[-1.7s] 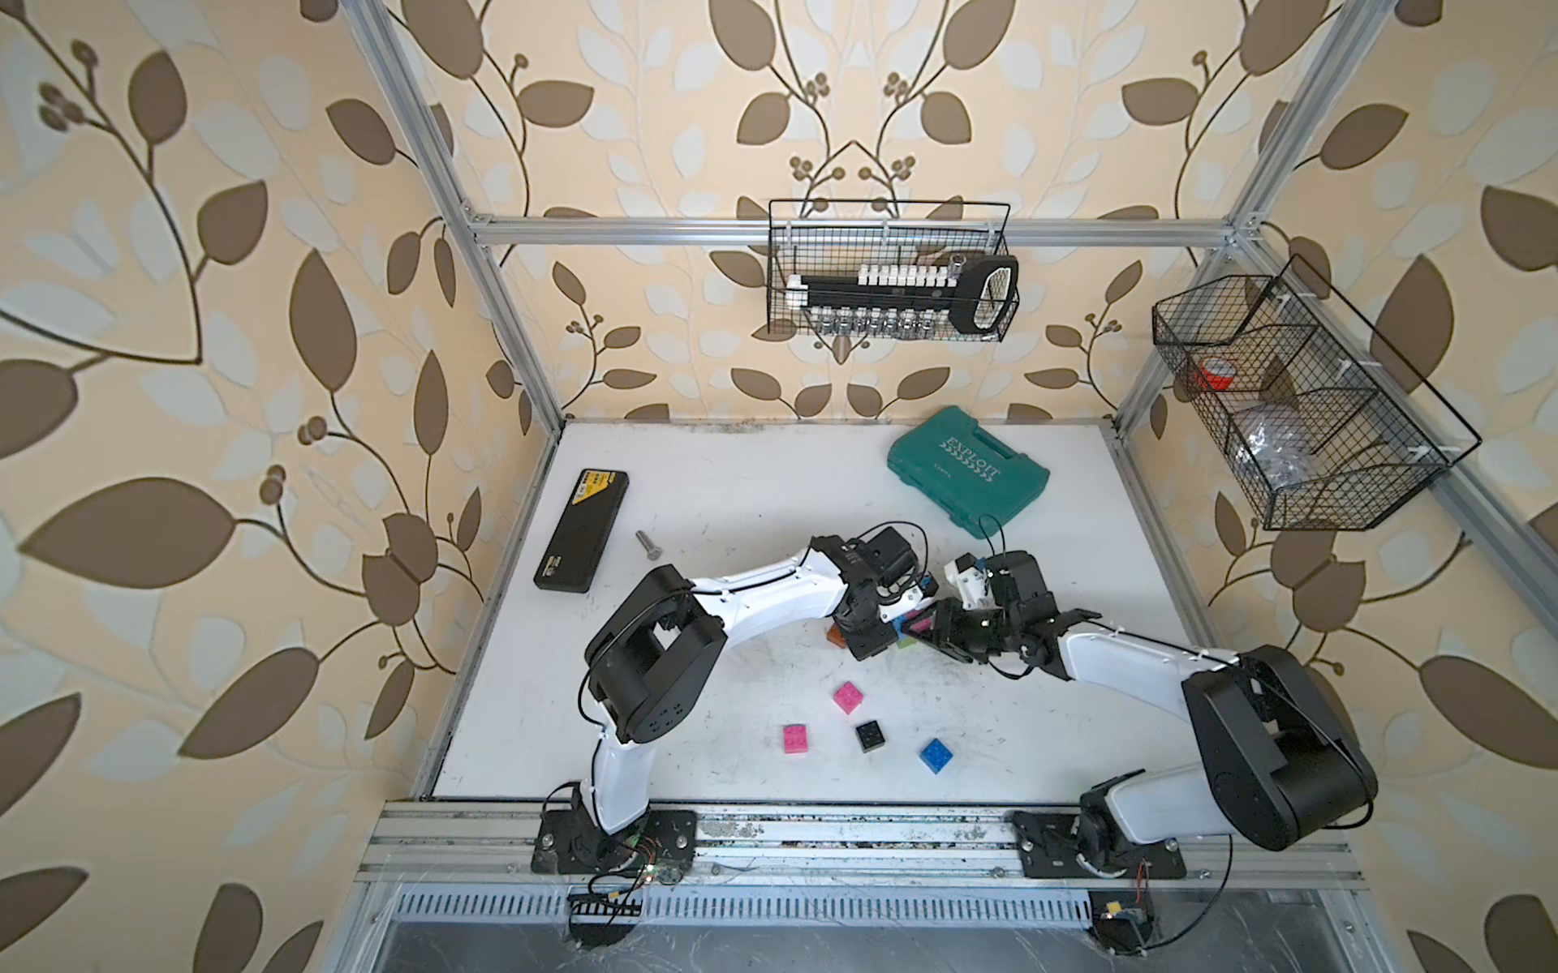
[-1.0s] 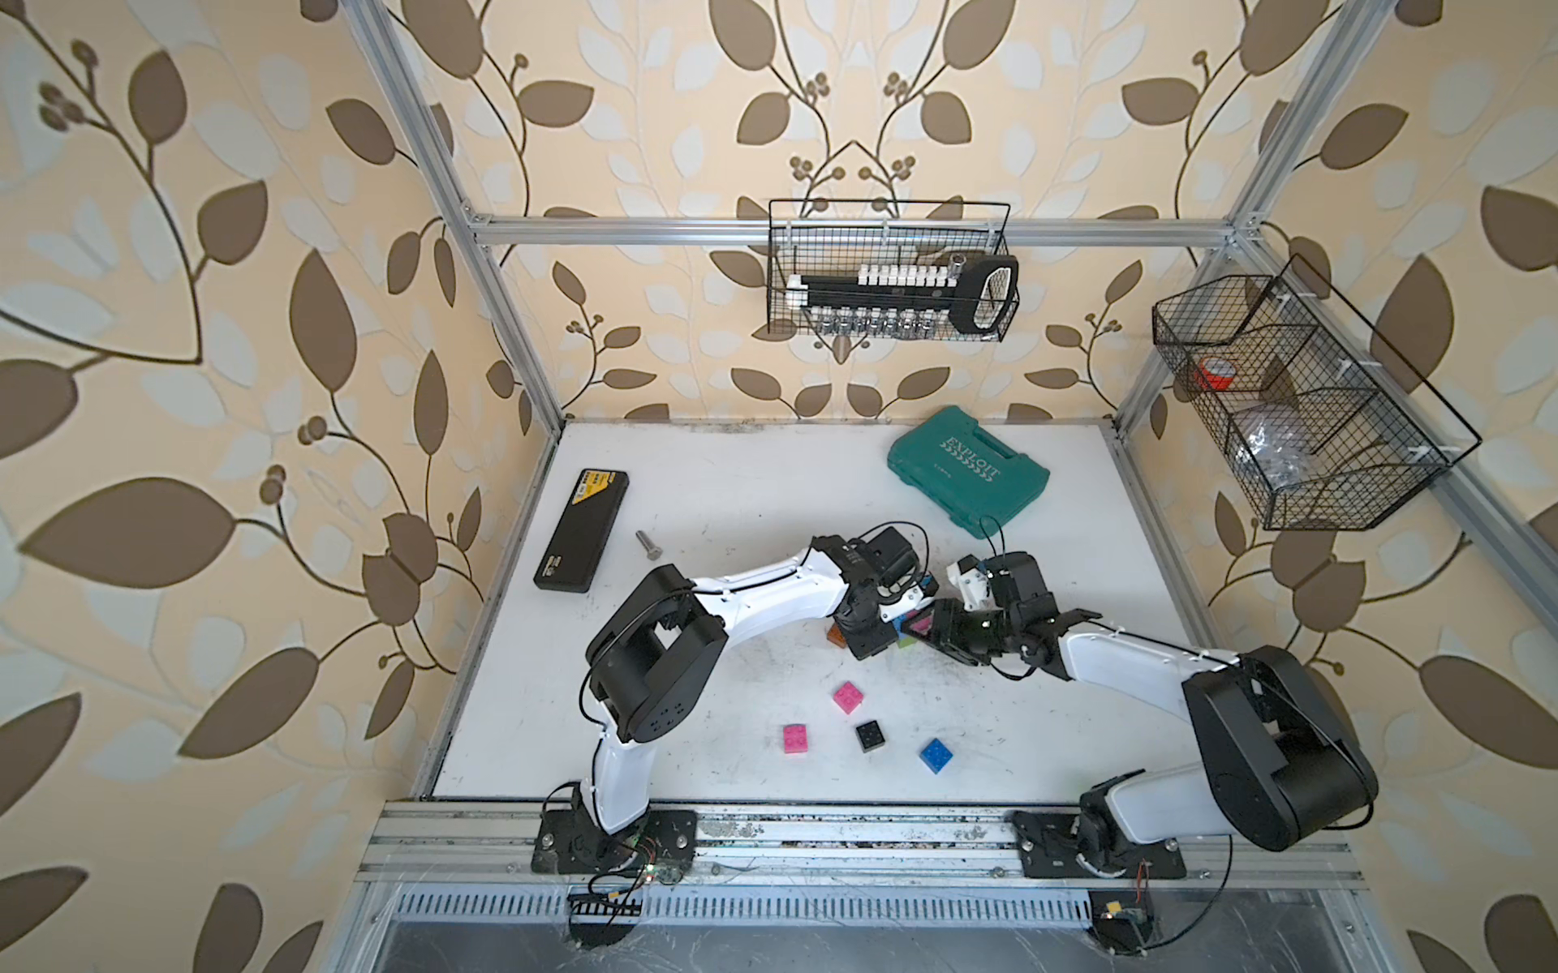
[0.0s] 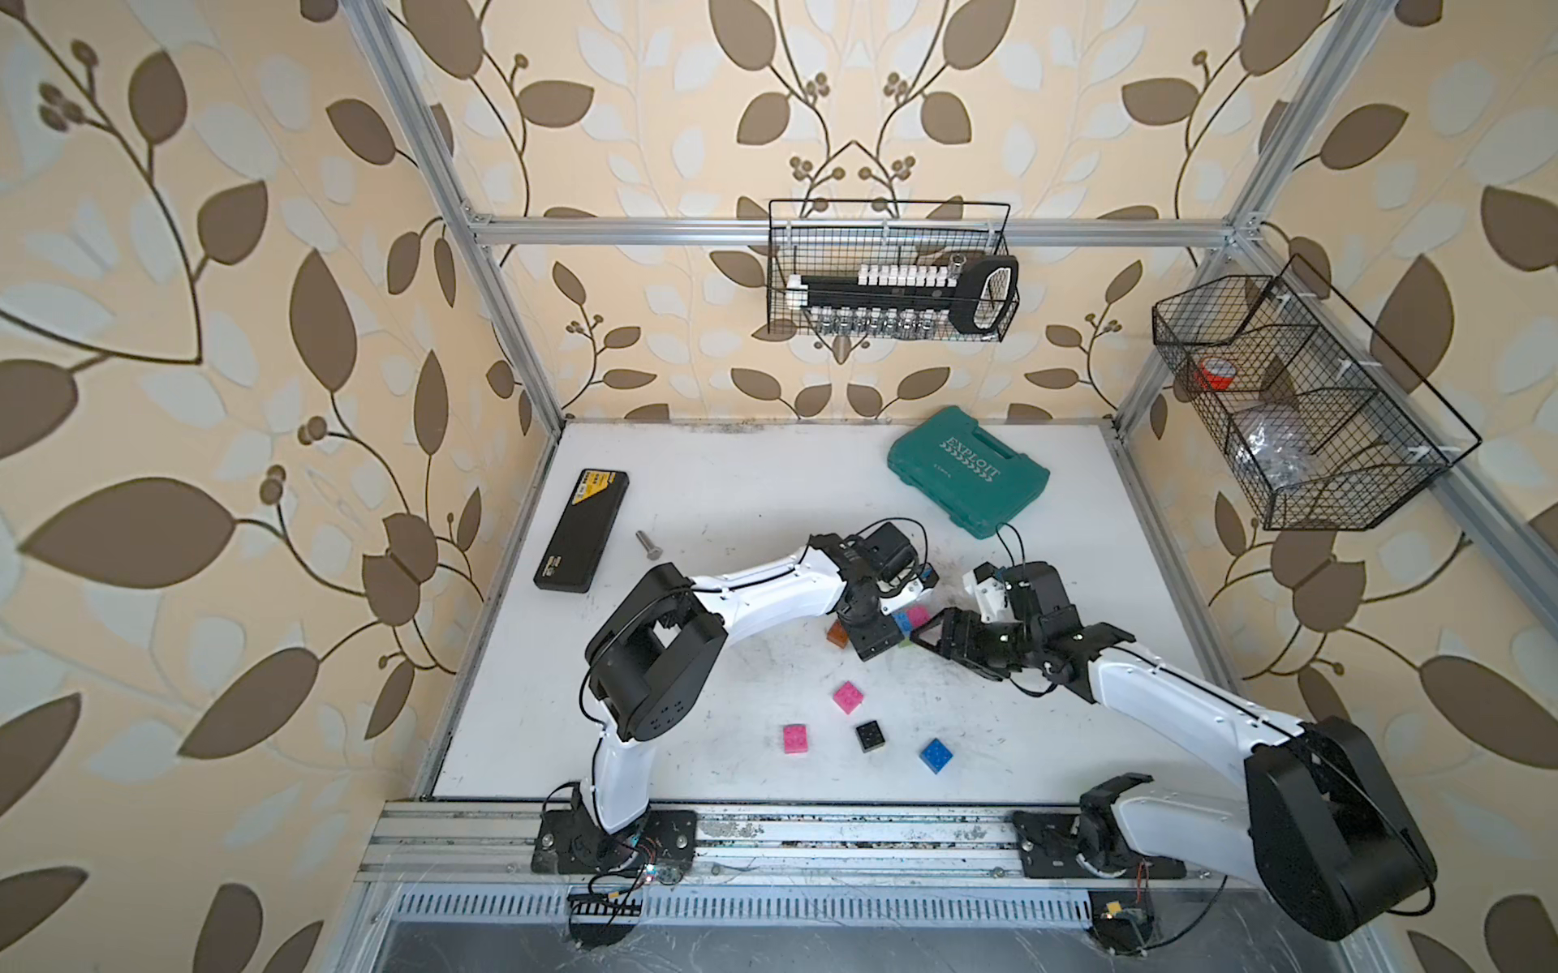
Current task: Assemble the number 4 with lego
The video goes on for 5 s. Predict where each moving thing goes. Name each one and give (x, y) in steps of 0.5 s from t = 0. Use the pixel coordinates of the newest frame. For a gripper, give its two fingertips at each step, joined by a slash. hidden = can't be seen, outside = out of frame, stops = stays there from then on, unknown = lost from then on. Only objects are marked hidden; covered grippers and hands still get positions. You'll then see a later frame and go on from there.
small blue lego brick: (935, 754) (935, 754) (935, 754) (935, 754) hidden hidden hidden hidden (910, 620) stops
robot's left gripper: (862, 608)/(883, 648) (856, 594)/(882, 639) (841, 597)/(870, 646) (795, 625)/(840, 668) (775, 631)/(827, 669) (775, 633)/(827, 671) (769, 631)/(822, 666) (751, 614)/(806, 638) stops
robot's right gripper: (914, 637)/(947, 653) (930, 656)/(966, 672) (937, 688)/(977, 701) (926, 748)/(965, 734) (927, 757)/(952, 740) (930, 764)/(948, 752) (926, 714)/(941, 708) (906, 627)/(922, 625) (908, 622)/(924, 621) stops

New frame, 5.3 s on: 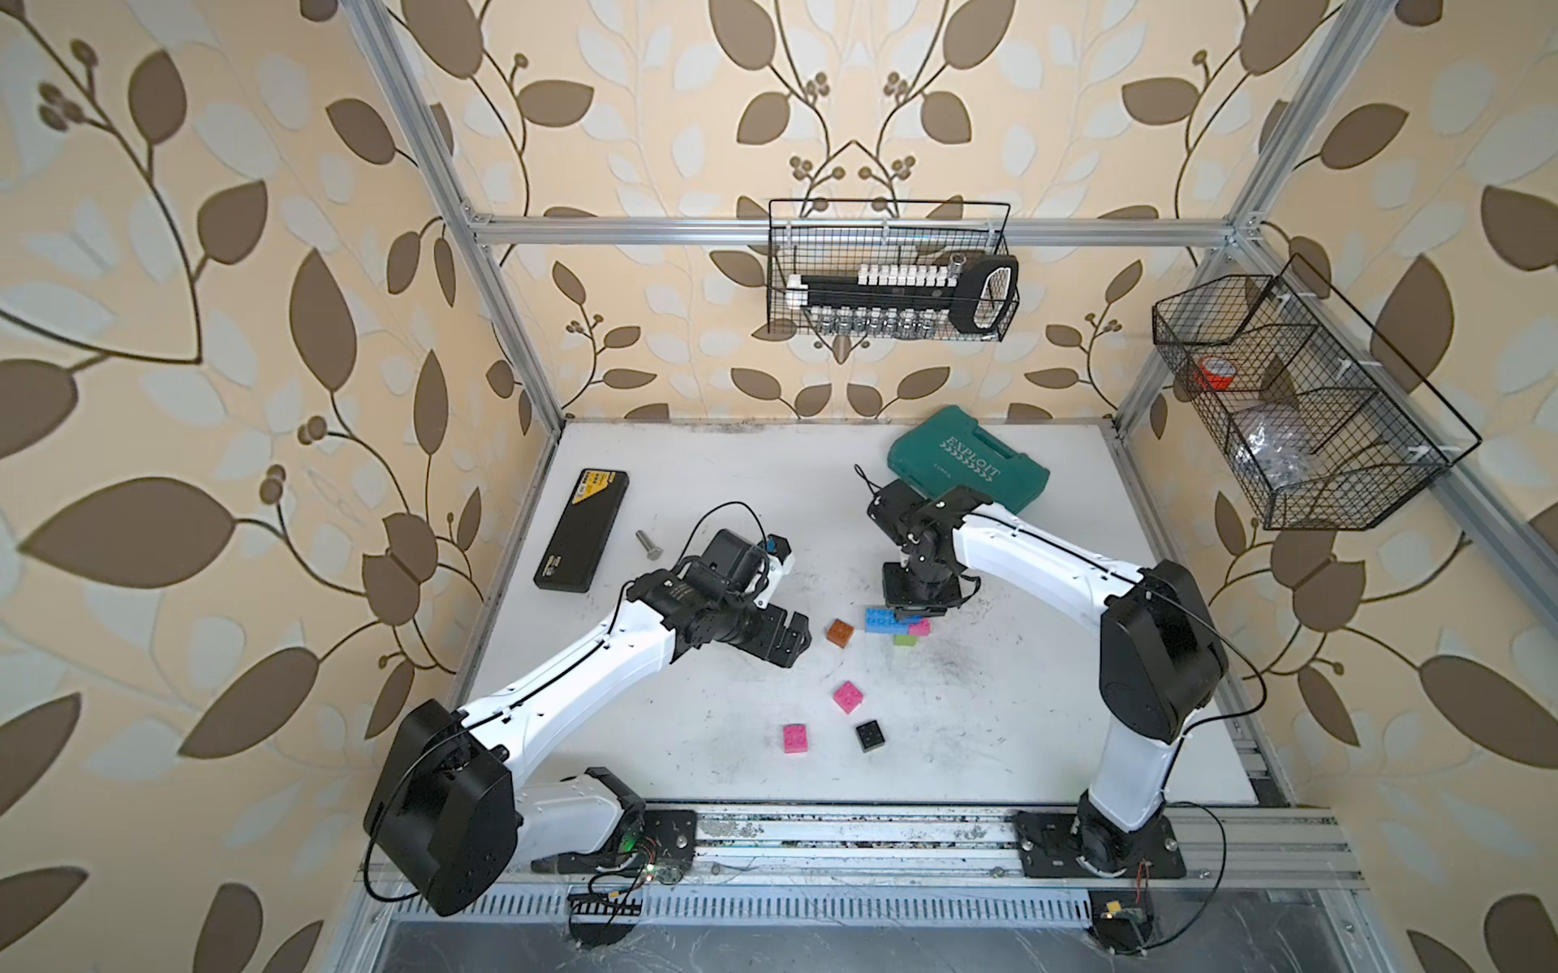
robot's right gripper: (901, 615)/(916, 615) (903, 618)/(918, 619) (902, 620)/(918, 620) (901, 620)/(917, 619) (899, 622)/(914, 620) (899, 621)/(914, 620) (896, 620)/(917, 618) (896, 619)/(920, 617) (892, 612)/(920, 611) (897, 626)/(930, 623) (851, 725)/(912, 705)

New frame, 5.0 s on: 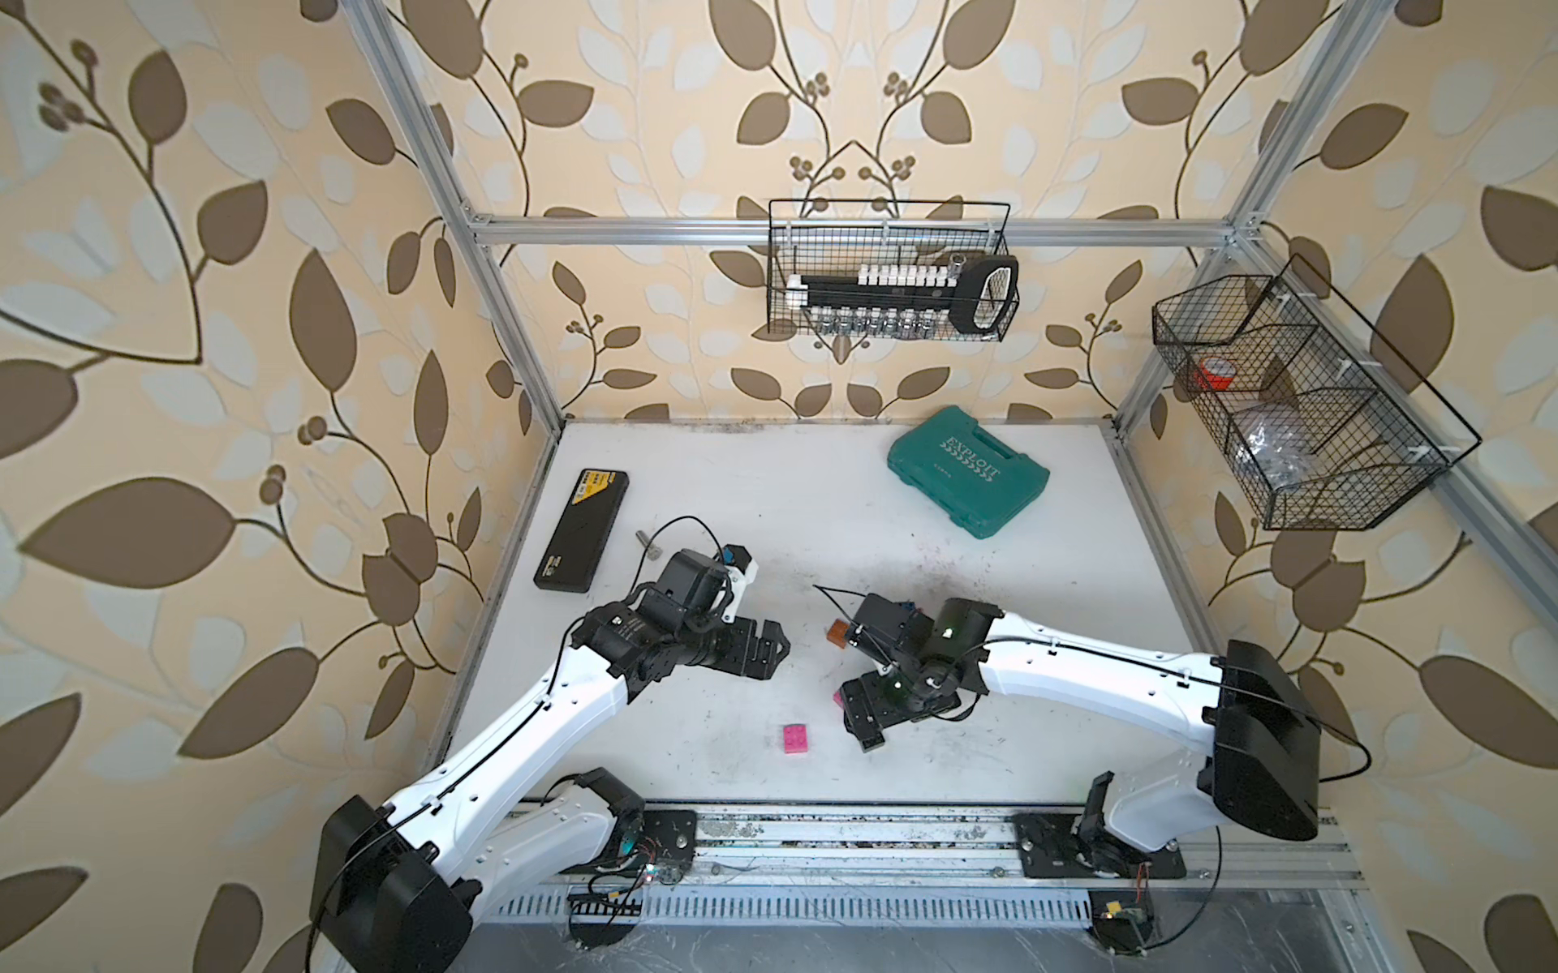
small black lego brick: (869, 735) hidden hidden hidden hidden (911, 600) stops
robot's right gripper: (851, 725)/(912, 705) (860, 742)/(892, 730) (867, 740)/(883, 732) (872, 714)/(887, 709) (897, 609)/(913, 608) (906, 598)/(921, 597) (902, 606)/(916, 605) stops

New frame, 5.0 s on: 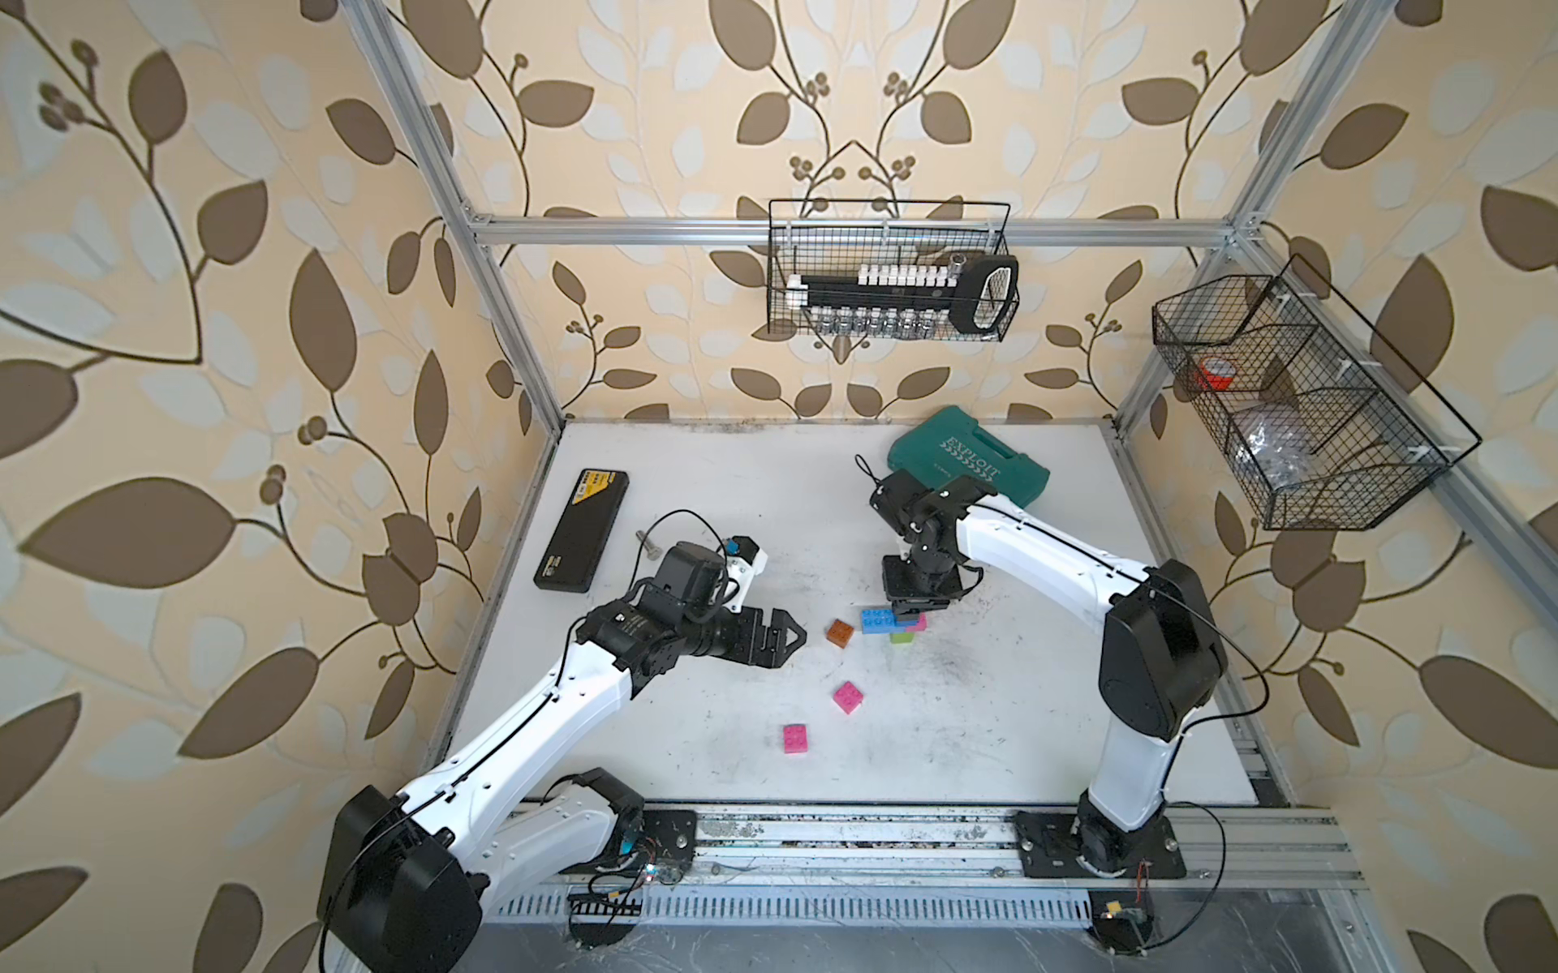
small pink lego brick: (847, 696) (847, 696) (847, 696) (847, 696) hidden hidden (849, 697) (866, 672) (897, 624) (916, 605) (909, 599)
robot's left gripper: (750, 626)/(803, 636) (749, 626)/(803, 636) (741, 628)/(795, 638) (732, 645)/(786, 652) (729, 648)/(783, 654) (728, 650)/(783, 656) (727, 649)/(781, 655) (727, 649)/(782, 655) (737, 643)/(791, 650) stops
robot's right gripper: (897, 609)/(917, 609) (892, 605)/(924, 604) (880, 652)/(915, 643) (849, 691)/(879, 676) (836, 706)/(862, 688) (837, 704)/(859, 688) (843, 701)/(856, 691) (853, 673)/(866, 666) (897, 611)/(912, 607) (908, 601)/(923, 598) (901, 593)/(916, 591)

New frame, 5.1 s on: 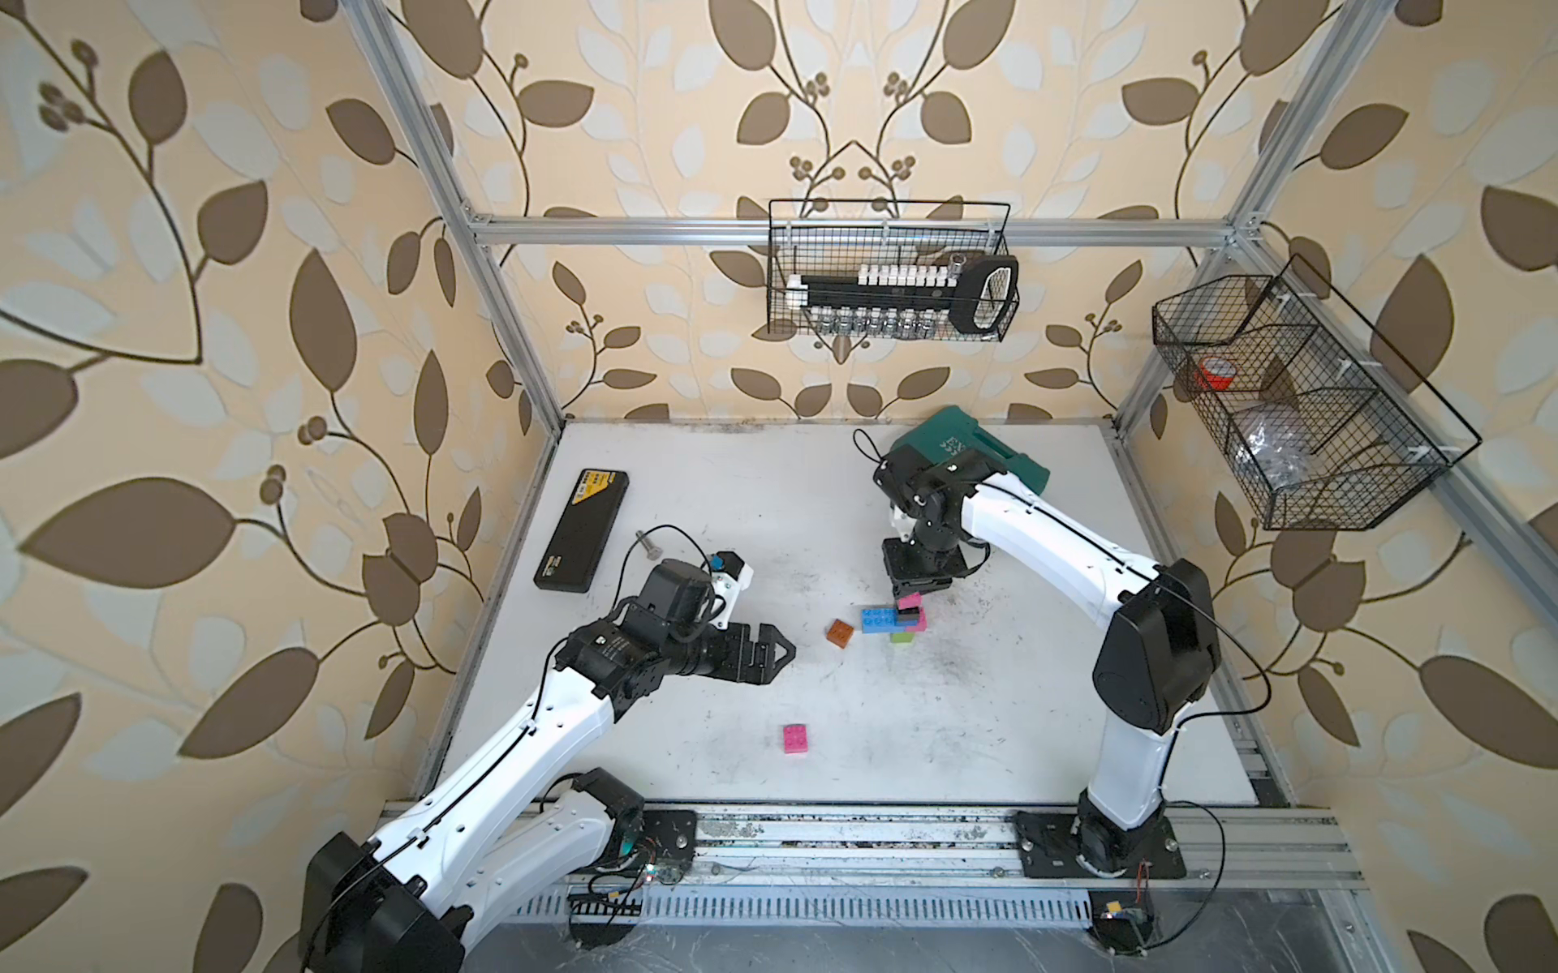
robot's left gripper: (738, 644)/(792, 651) (738, 644)/(792, 651) (738, 644)/(792, 651) (738, 644)/(792, 651) (737, 643)/(791, 651) (737, 643)/(791, 651) (739, 648)/(794, 655) (777, 627)/(829, 646) (804, 623)/(846, 640) (822, 629)/(853, 644) (830, 626)/(854, 639)
robot's right gripper: (900, 594)/(915, 592) (901, 600)/(916, 599) (901, 601)/(916, 601) (903, 599)/(918, 600) (901, 599)/(919, 599) (902, 611)/(932, 611) (897, 585)/(949, 586) (933, 602)/(993, 611) (950, 593)/(996, 613) stops

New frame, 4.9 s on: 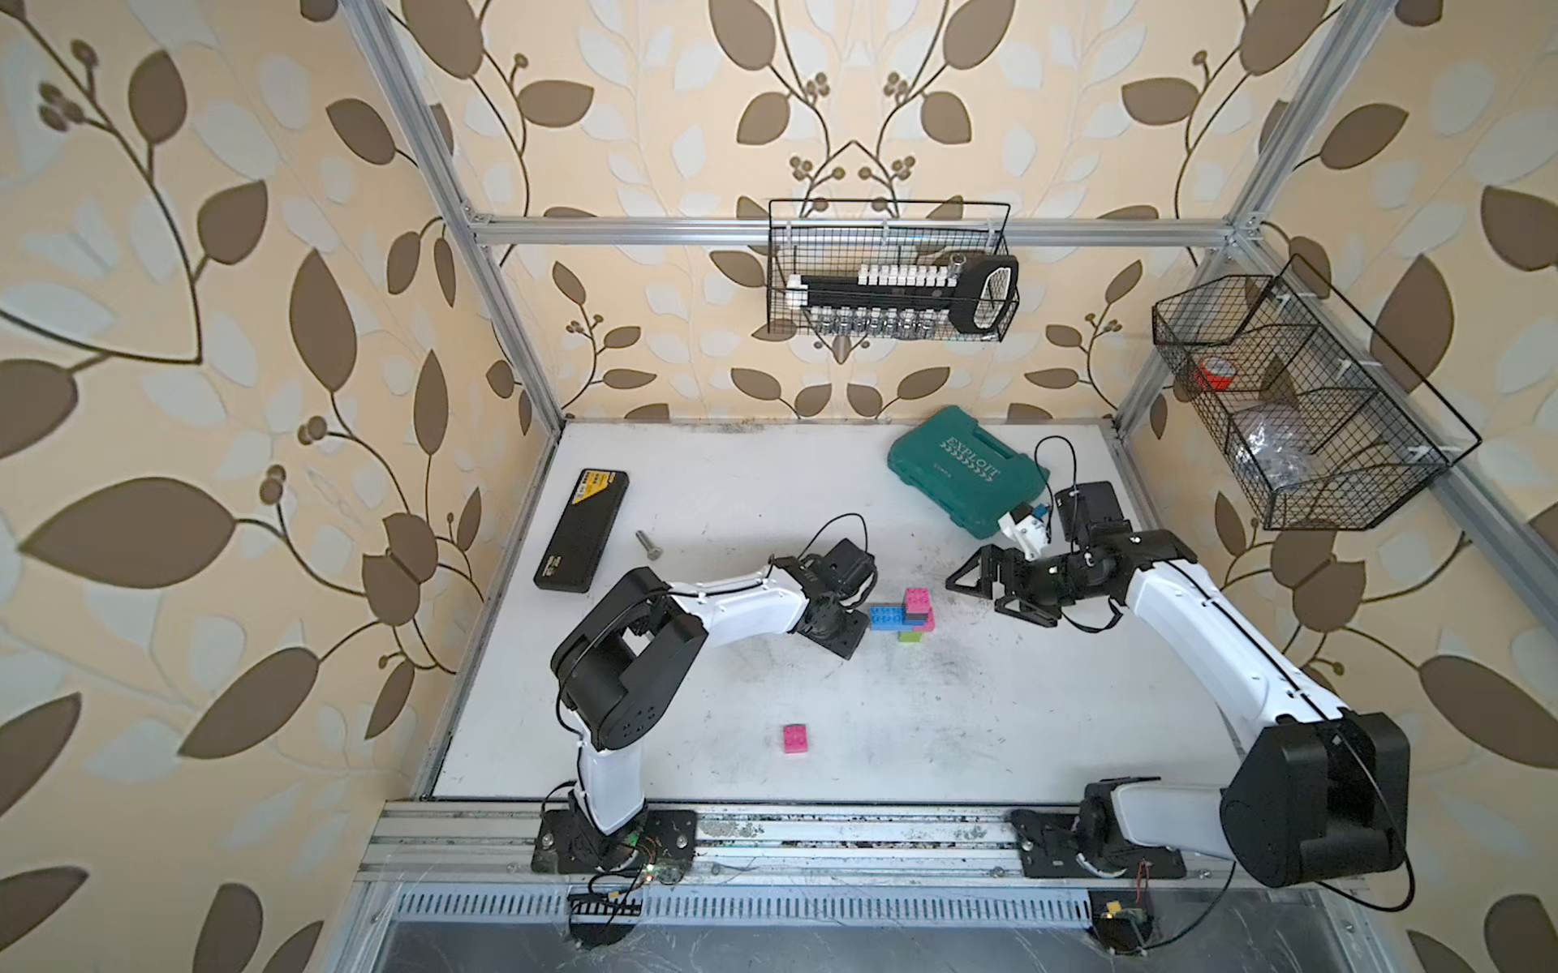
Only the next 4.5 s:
robot's left gripper: (829, 627)/(856, 641) (830, 626)/(850, 637) (832, 628)/(849, 637) (816, 631)/(834, 638) (827, 595)/(847, 599) (843, 585)/(864, 587) (862, 593)/(883, 594) (866, 598)/(887, 599) stops
robot's right gripper: (950, 585)/(993, 606) (950, 584)/(992, 606) (950, 584)/(992, 606) (948, 586)/(990, 609) (946, 587)/(989, 609) (933, 589)/(968, 601) (923, 595)/(958, 603) stops

